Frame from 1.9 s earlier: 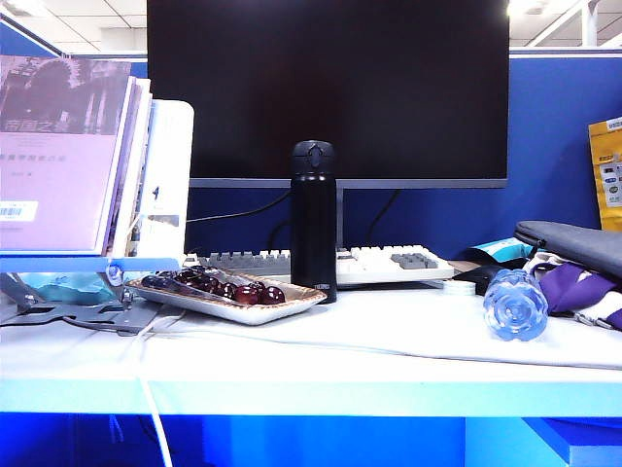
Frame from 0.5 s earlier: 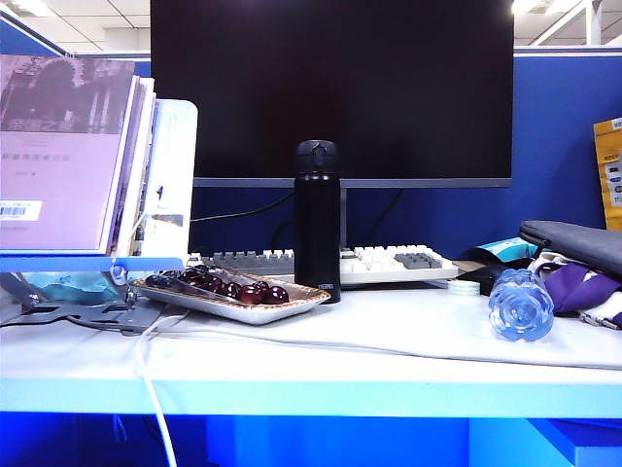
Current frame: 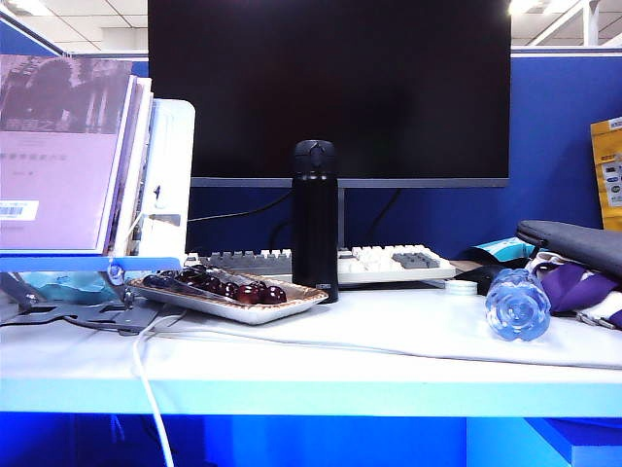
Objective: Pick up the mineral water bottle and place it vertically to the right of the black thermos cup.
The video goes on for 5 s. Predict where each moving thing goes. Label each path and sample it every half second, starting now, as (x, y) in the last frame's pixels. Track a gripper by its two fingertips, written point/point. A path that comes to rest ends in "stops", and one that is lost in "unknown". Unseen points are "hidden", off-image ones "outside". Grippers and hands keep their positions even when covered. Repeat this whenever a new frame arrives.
clear plastic water bottle: (516, 303) (516, 303) (516, 303) (516, 303) (516, 303) (516, 303) (519, 302) (518, 302) (522, 299) (525, 299) (515, 195)
robot's right gripper: outside (479, 9)/(496, 26) (472, 125)/(541, 154) (476, 199)/(547, 219) (472, 261)/(543, 281) (476, 282)/(546, 299) (465, 270)/(527, 285) (464, 279)/(531, 295) (482, 301)/(520, 310) (480, 298)/(510, 306) (470, 196)/(496, 202)

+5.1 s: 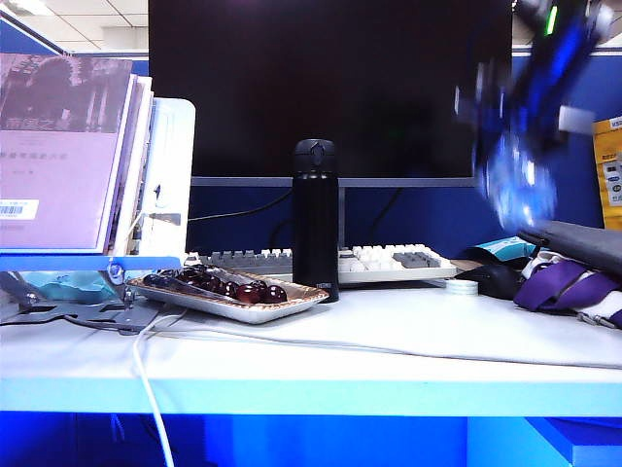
clear plastic water bottle: (513, 175) (523, 12) hidden hidden (445, 6) (414, 51) (408, 132) (392, 201) (382, 210) (366, 227) (365, 236)
robot's right gripper: (469, 169)/(495, 175) outside outside outside outside (386, 9)/(408, 12) (383, 94)/(406, 96) (368, 164)/(391, 164) (362, 170)/(385, 170) (345, 196)/(366, 195) (342, 201)/(364, 200)

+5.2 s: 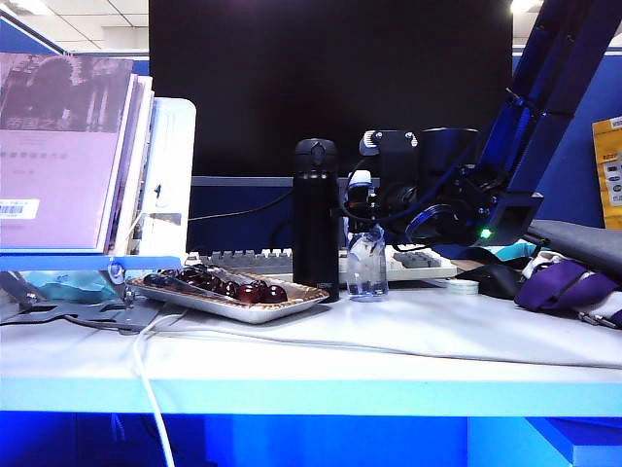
robot's right gripper: (343, 201)/(364, 200) (336, 190)/(371, 188) (337, 168)/(373, 167) (346, 83)/(383, 84) outside outside outside outside outside outside outside

